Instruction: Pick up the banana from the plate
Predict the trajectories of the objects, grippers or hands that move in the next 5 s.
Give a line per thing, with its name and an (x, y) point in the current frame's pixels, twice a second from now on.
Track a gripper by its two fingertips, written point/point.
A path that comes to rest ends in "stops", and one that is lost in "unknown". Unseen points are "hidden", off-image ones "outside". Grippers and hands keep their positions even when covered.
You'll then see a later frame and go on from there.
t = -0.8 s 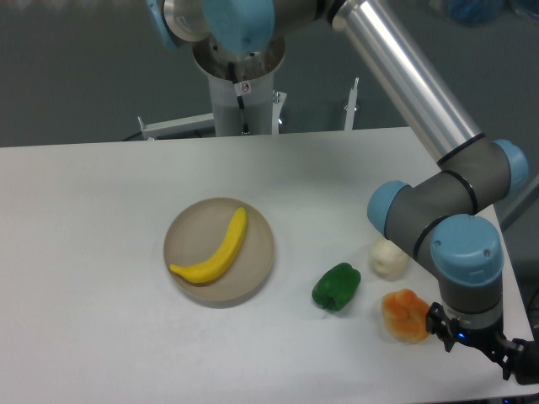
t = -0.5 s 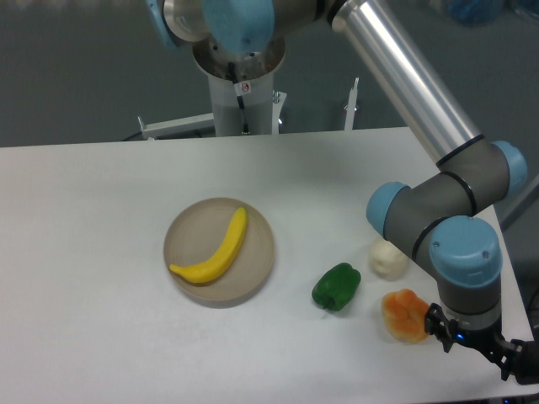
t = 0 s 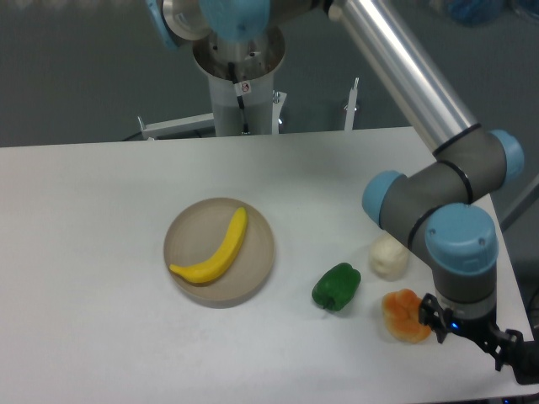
yellow banana: (218, 254) (218, 254) (218, 254) (218, 254) (218, 254) (218, 254) (217, 254) (215, 254) (214, 254) (240, 253) (300, 249)
gripper: (504, 370)/(450, 344) (474, 320)/(420, 295) (430, 266)/(376, 245) (364, 234)/(315, 220) (307, 244)/(262, 232) (265, 244)/(222, 231) (250, 249)/(210, 234) (241, 254)/(211, 242) (232, 252)/(219, 247) (252, 254)/(239, 248) (328, 250)/(312, 243)

